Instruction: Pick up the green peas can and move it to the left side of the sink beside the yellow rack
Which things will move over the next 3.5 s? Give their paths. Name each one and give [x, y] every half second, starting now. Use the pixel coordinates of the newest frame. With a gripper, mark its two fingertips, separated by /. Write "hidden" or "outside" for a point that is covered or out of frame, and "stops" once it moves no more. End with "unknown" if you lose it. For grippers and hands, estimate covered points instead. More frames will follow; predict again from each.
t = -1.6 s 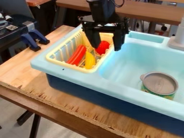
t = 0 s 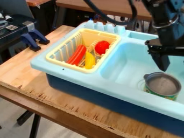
green peas can: [162, 88] [162, 88] [162, 88] [159, 87] [158, 86] [155, 85] [147, 82] [130, 74]
black robot gripper: [164, 71]/[183, 73] [161, 74]/[183, 77] [153, 82]/[180, 84] [149, 79]/[175, 81] [148, 78]/[175, 82] [145, 78]/[172, 84] [137, 75]/[162, 81] [120, 66]/[143, 71]

